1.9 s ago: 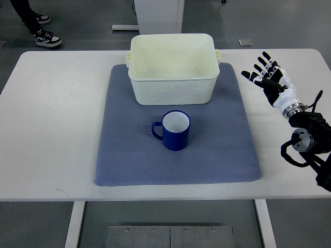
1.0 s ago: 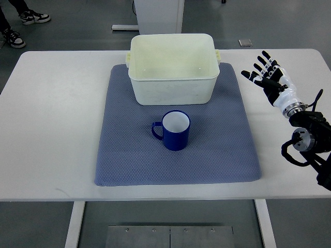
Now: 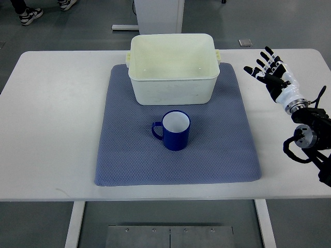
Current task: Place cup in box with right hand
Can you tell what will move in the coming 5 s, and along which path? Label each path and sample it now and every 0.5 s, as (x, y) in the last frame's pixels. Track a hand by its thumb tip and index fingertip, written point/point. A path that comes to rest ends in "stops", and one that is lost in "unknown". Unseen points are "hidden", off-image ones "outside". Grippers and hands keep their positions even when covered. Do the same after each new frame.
black and white robot hand: (245, 68)/(266, 47) (268, 53)/(288, 24) (272, 60)/(287, 20) (257, 98)/(261, 49) (228, 128)/(227, 77) (204, 135)/(206, 87) (191, 137)/(195, 91) (179, 138)/(185, 94) (170, 138)/(179, 95) (167, 139)/(177, 97) (163, 142)/(173, 100)

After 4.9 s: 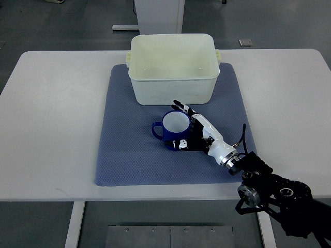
blue mug: (174, 130) (170, 132) (172, 131) (190, 110) (208, 88) (226, 66) (203, 44) (182, 44) (180, 49) (187, 49) (186, 57)
black and white robot hand: (165, 143)/(174, 101) (156, 142)/(167, 99) (159, 133)/(161, 107) (176, 112)/(178, 84) (194, 90)/(195, 62) (212, 68)/(212, 39) (188, 45)/(188, 16) (165, 43)/(168, 18) (162, 45)/(169, 23) (169, 45)/(178, 23) (170, 44)/(183, 17)

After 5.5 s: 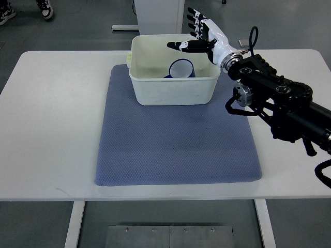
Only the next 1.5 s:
black and white robot hand: (168, 44)/(188, 8) (201, 51)/(224, 20) (235, 57)/(259, 32) (256, 61)/(281, 39)

